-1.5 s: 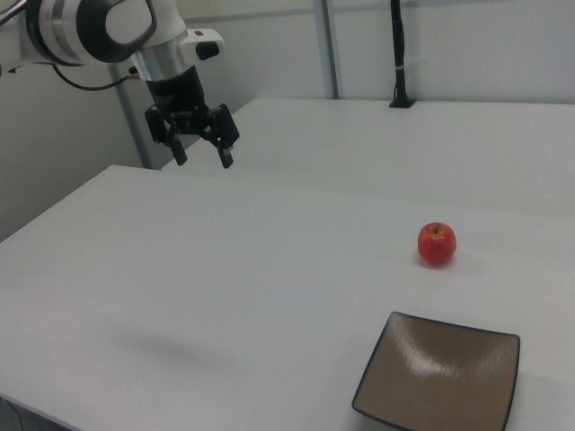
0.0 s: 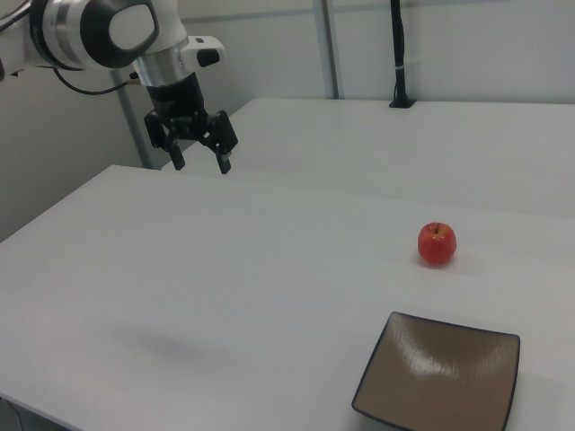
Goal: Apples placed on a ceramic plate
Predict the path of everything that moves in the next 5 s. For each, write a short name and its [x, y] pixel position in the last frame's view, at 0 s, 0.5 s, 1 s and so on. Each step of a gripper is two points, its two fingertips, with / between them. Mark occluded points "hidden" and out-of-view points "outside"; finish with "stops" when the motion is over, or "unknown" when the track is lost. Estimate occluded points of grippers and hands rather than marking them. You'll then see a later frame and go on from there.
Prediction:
red apple: [437, 243] [437, 243] [437, 243] [437, 243] [437, 243] [437, 243] [437, 243] [435, 243] [433, 242] [432, 225] [431, 196]
gripper: [226, 171]/[184, 168] [244, 173]/[203, 169] [317, 150]/[277, 145] [382, 158]/[344, 151] [432, 178]/[395, 171] [453, 207]/[417, 199] [454, 224]/[419, 215] [454, 240]/[419, 231] [453, 248]/[419, 239] [452, 245]/[422, 240] [454, 210]/[424, 206]

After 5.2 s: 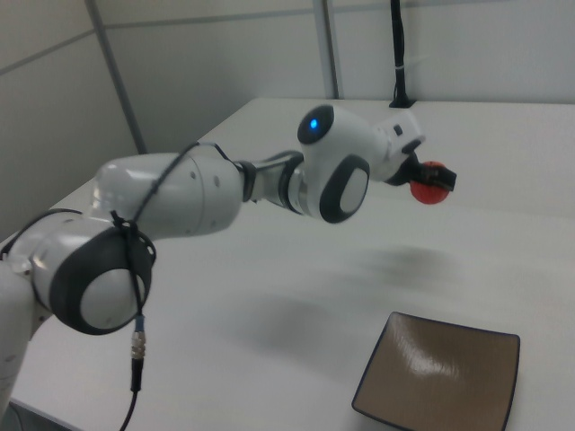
red apple: [430, 182] [384, 160] [327, 178] [355, 256] [401, 314] [443, 362] [442, 372] stops
gripper: [451, 186]/[420, 183] [410, 164]/[378, 157] [350, 183]/[312, 178] [377, 258]/[331, 258] [443, 327]/[393, 332] [469, 359]/[422, 364] [467, 362]/[418, 366] [471, 359]/[414, 364] [450, 299]/[392, 297] [390, 228]/[332, 216] [301, 176]/[254, 153]

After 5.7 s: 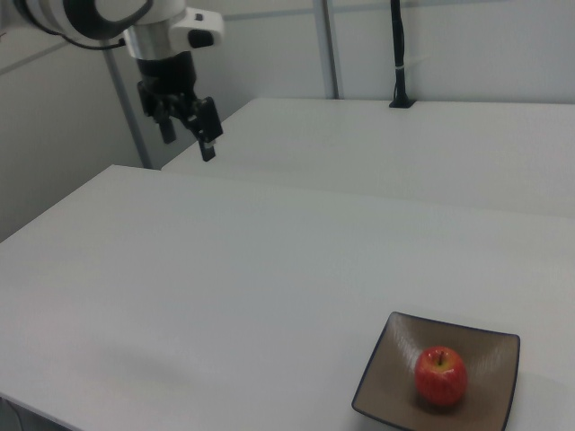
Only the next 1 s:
gripper: [209, 159]/[173, 143] [208, 170]/[169, 163] [218, 172]/[177, 166]

